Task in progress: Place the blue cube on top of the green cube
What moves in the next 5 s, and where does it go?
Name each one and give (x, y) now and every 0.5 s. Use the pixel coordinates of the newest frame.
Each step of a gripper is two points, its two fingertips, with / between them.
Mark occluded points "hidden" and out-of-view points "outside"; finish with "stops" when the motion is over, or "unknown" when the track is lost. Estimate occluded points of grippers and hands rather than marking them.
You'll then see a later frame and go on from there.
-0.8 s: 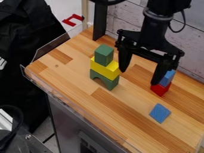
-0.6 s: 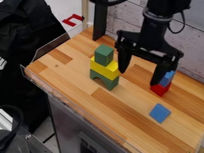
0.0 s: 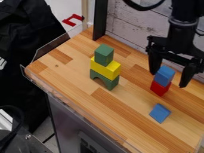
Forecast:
blue cube: (164, 76) (164, 76) (164, 76) (164, 76) (164, 76) (160, 66) (153, 50) (135, 40) (109, 35) (102, 36) (105, 38)
black robot gripper: (153, 74)/(182, 87) (154, 68)/(182, 81) (155, 68)/(182, 82) (151, 71)/(177, 83) (150, 74)/(173, 85) (146, 67)/(167, 77) (140, 53)/(160, 62) (122, 45)/(142, 52) (96, 40)/(116, 46) (89, 40)/(109, 45) (93, 42)/(111, 47)

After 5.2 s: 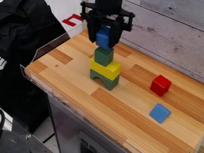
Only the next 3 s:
blue cube: (105, 38) (104, 40) (104, 42) stops
black robot gripper: (92, 42)/(111, 47) (91, 44)/(109, 49) (90, 42)/(111, 48) (89, 35)/(114, 41) (92, 18)/(123, 26) (118, 16)/(151, 27) (134, 32)/(166, 44)

